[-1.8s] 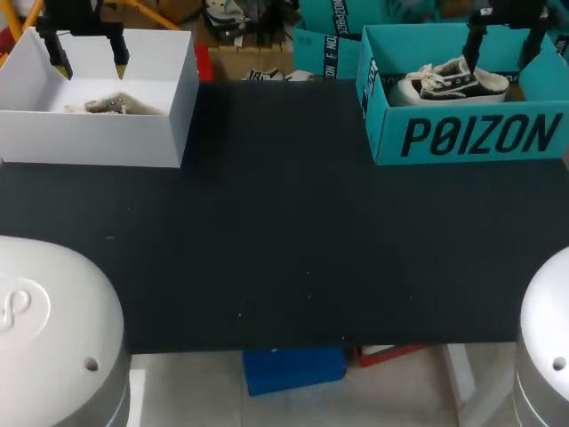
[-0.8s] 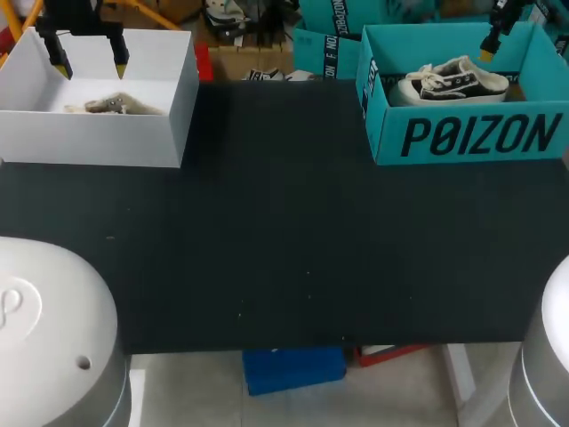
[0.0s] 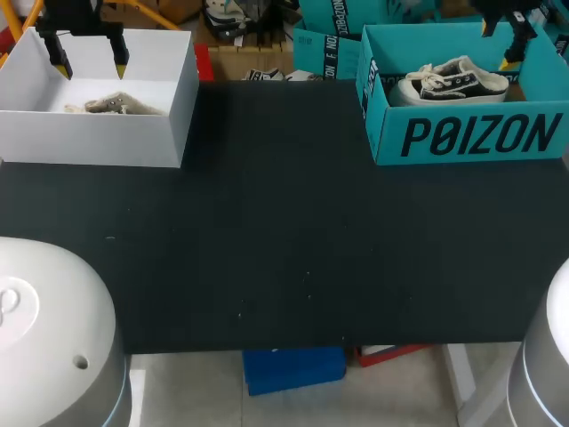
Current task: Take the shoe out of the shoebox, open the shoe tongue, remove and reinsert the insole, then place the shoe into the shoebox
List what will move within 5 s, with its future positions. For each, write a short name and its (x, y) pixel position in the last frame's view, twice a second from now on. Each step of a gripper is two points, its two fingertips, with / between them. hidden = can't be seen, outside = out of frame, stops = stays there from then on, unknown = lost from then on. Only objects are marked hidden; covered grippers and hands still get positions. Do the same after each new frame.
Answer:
robot's right gripper: (502, 65)/(486, 36) (496, 61)/(480, 34) (483, 72)/(470, 46) (483, 78)/(471, 53) (480, 82)/(472, 65) (467, 86)/(462, 74) (466, 92)/(461, 82) (474, 93)/(469, 84) (469, 100)/(464, 91) (465, 98)/(465, 98) (465, 91)/(465, 91)

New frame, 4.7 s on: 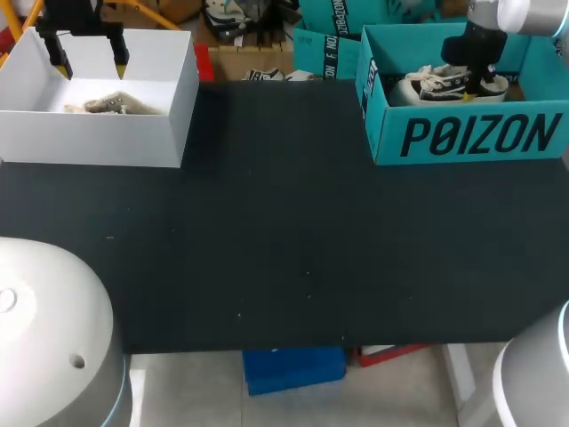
black and white canvas sneaker: (450, 86) (450, 78) (455, 59) (460, 40) (441, 29) (403, 39) (354, 62) (303, 105) (271, 155) (264, 178) (265, 189)
robot's right gripper: (465, 98)/(464, 97) (466, 81)/(466, 81) (471, 56)/(471, 56) (477, 35)/(477, 34) (461, 16)/(461, 16) (424, 26)/(424, 26) (361, 67)/(361, 67) (309, 113)/(309, 113) (279, 164)/(279, 164) (275, 186)/(275, 186) (281, 206)/(281, 206)

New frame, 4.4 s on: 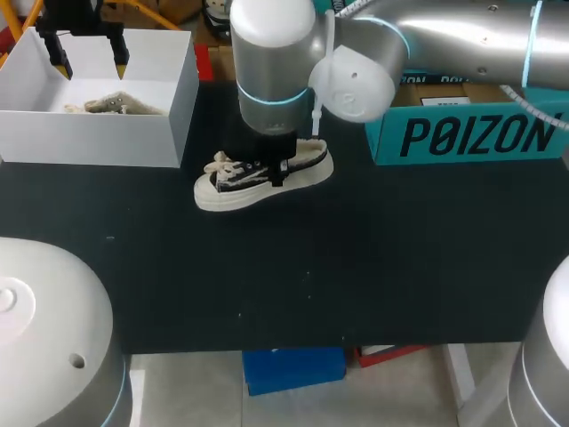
black and white canvas sneaker: (263, 175) (265, 187) (267, 198) (269, 207) stops
robot's right gripper: (275, 182)/(275, 181) (279, 203)/(279, 203) (284, 221)/(284, 221) (288, 230)/(287, 221) (303, 215)/(302, 180) (308, 200)/(307, 160) (315, 200)/(314, 159) (315, 200)/(315, 159) (315, 200)/(315, 159) (320, 208)/(324, 168) (328, 212)/(336, 176)

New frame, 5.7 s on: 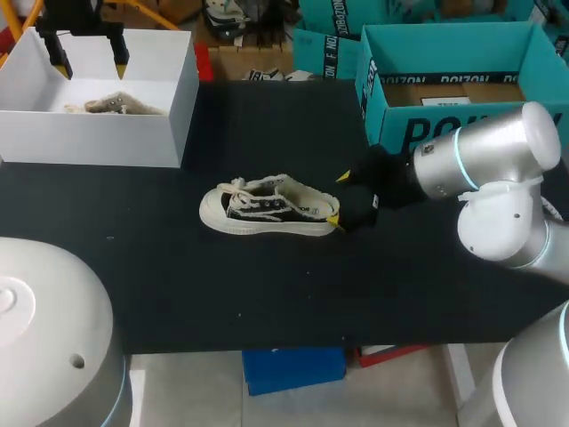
robot's left gripper: (72, 74)/(119, 73) (72, 74)/(119, 73) (72, 74)/(119, 73) (72, 74)/(119, 73) (72, 74)/(119, 73) (74, 76)/(120, 77) (121, 96)/(170, 102) (183, 120)/(228, 132) (243, 136)/(284, 155) (260, 163)/(302, 181) (256, 159)/(298, 176)
robot's right gripper: (330, 220)/(339, 187) (326, 227)/(335, 195) (321, 231)/(330, 200) (313, 232)/(321, 201) (312, 234)/(318, 207) stops

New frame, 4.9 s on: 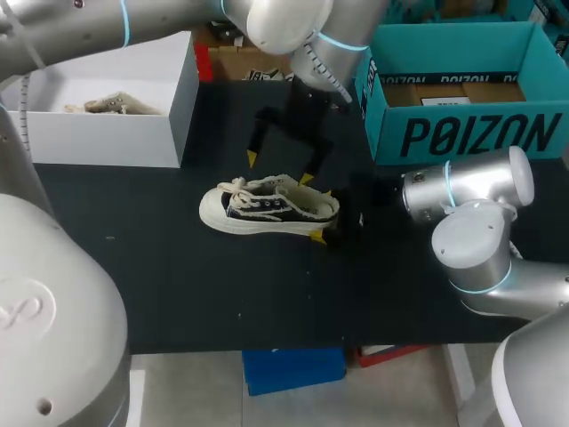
robot's left gripper: (257, 159)/(299, 176) (256, 162)/(298, 175) (262, 178)/(302, 194) (265, 184)/(302, 200) (278, 192)/(289, 197) (282, 188)/(283, 188) (272, 175)/(272, 175) (253, 167)/(253, 167) (235, 167)/(236, 167) (220, 170)/(221, 170) (216, 182)/(217, 182)

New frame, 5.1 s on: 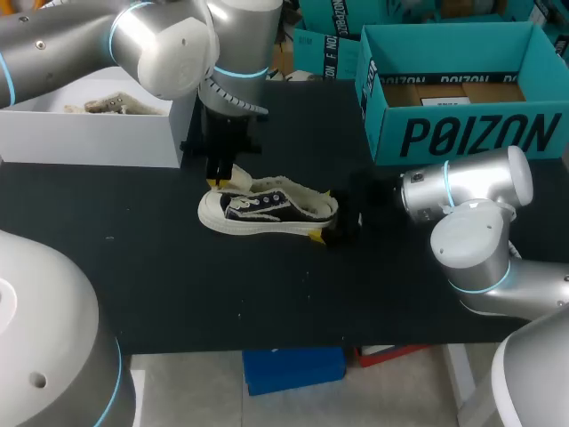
robot's left gripper: (216, 183)/(217, 183) (207, 175)/(231, 177) (212, 152)/(253, 164) (245, 132)/(274, 154) (263, 129)/(284, 149) (263, 129)/(284, 148) (282, 146)/(290, 164) (285, 170)/(285, 170) (288, 172)/(288, 172) (289, 171)/(289, 171) (282, 183)/(282, 183)

